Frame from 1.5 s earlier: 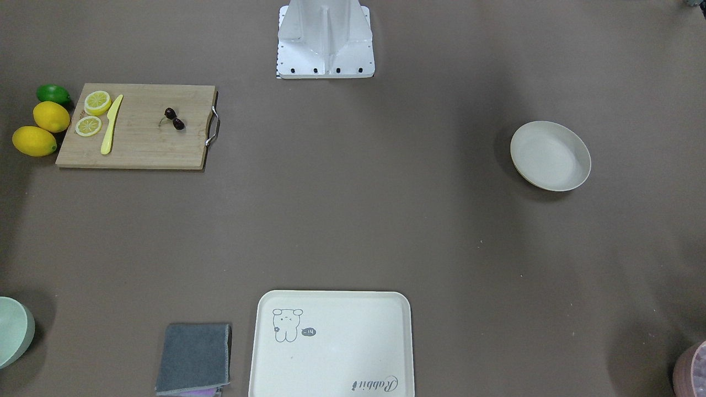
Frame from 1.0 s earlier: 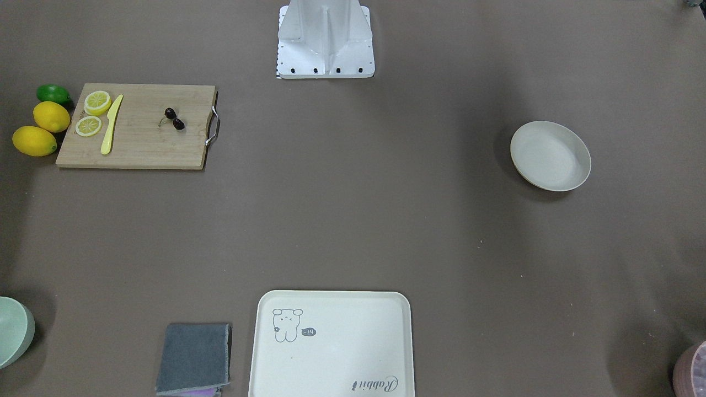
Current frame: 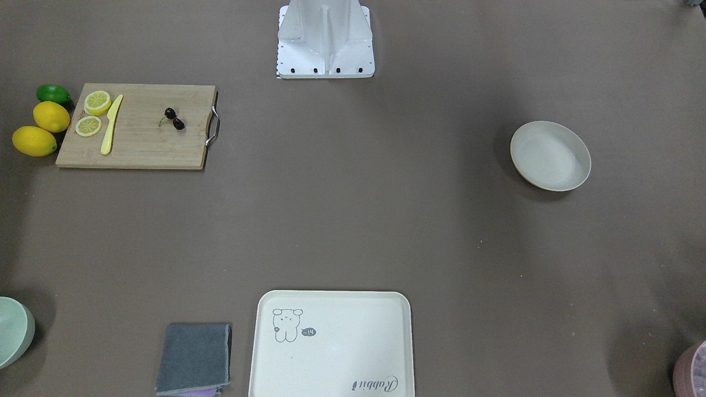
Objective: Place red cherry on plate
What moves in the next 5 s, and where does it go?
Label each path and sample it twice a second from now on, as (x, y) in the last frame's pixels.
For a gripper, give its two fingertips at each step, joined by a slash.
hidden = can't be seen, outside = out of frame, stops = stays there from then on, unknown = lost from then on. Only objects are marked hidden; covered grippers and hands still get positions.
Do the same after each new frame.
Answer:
robot's left gripper: outside outside outside/(684, 151) (686, 174)/(657, 156) (654, 181)/(626, 164) (642, 185)/(614, 168) (632, 184)/(605, 167) (624, 175)/(598, 159) (614, 174)/(589, 158) (602, 173)/(577, 157) (595, 171)/(573, 157)

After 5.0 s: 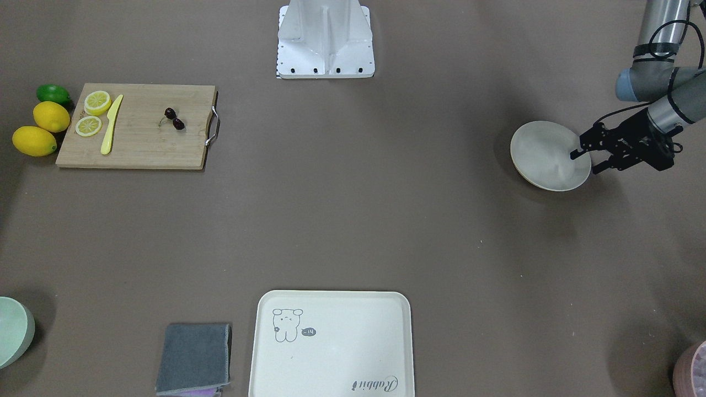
white round plate: (550, 156) (548, 154) (545, 152) (515, 157) (476, 164) (435, 168) (387, 166) (338, 165) (329, 164) stops
robot's left gripper: (595, 172)/(573, 157) (585, 166)/(578, 162) (583, 165)/(582, 164) (562, 167)/(561, 167) (516, 176)/(515, 176) (447, 181)/(446, 181) (402, 178)/(401, 178) (380, 173)/(379, 173) (372, 170)/(371, 170) (385, 173)/(362, 165) (425, 179)/(392, 168)

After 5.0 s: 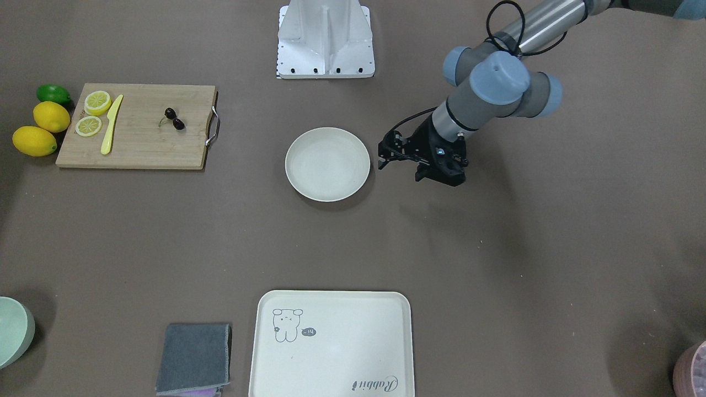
robot's left gripper: (420, 179)/(387, 167) (513, 184)/(481, 169) (602, 177)/(572, 160) (644, 172)/(617, 153) (646, 175)/(619, 156) (644, 179)/(617, 160) (644, 182)/(616, 162) (644, 184)/(616, 164) stops
robot's right gripper: outside outside outside outside outside (18, 52)/outside (92, 48)/(38, 58) (131, 74)/(83, 83) (158, 103)/(116, 112) (177, 104)/(138, 112) (181, 110)/(146, 118)

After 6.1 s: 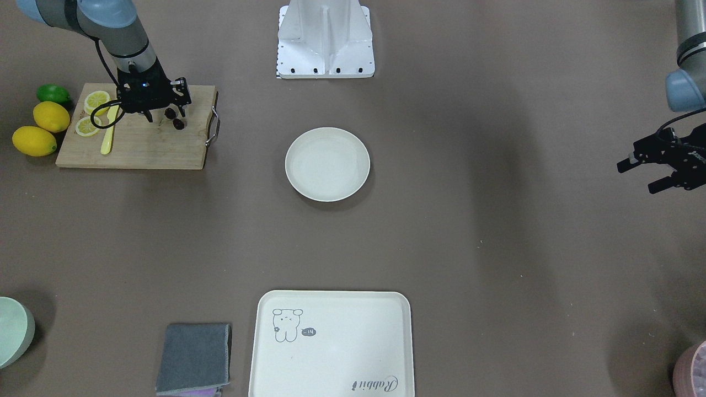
pair of dark red cherries: (173, 119) (177, 118) (179, 116) (153, 110) (164, 108) (192, 109) (236, 123) (286, 140) (323, 154) stops
robot's right gripper: (184, 118)/(158, 123) (181, 119)/(173, 121) (182, 113)/(176, 115) (158, 102)/(153, 103) (138, 104)/(132, 105) (182, 98)/(176, 98) (249, 99)/(243, 100) (300, 126)/(295, 126) (327, 143)/(322, 143) (330, 150)/(325, 150) (340, 154)/(316, 154)

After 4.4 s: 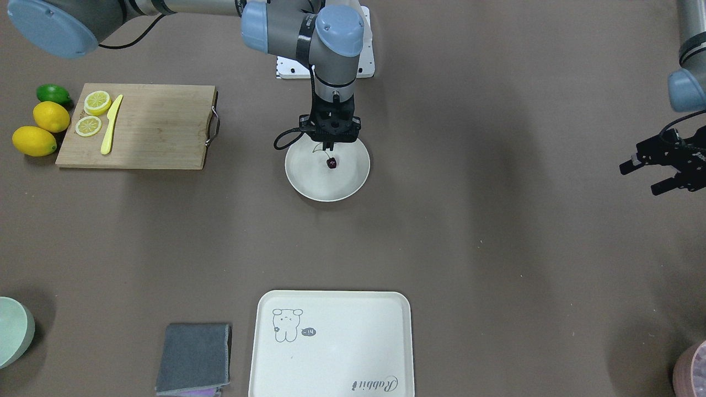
robot's left gripper: (652, 191)/(623, 172) (652, 191)/(623, 171) (652, 191)/(622, 172) (651, 192)/(622, 173) (653, 193)/(624, 176) (664, 193)/(634, 180) (683, 200)/(649, 191) (696, 196)/(661, 188) outside/(677, 173) outside/(690, 163) outside/(705, 139)
robot's right gripper: (330, 148)/(325, 148) (337, 155)/(319, 155) (340, 136)/(300, 136) (262, 110)/(216, 110) (132, 135)/(79, 139) (1, 170)/outside outside outside outside outside outside

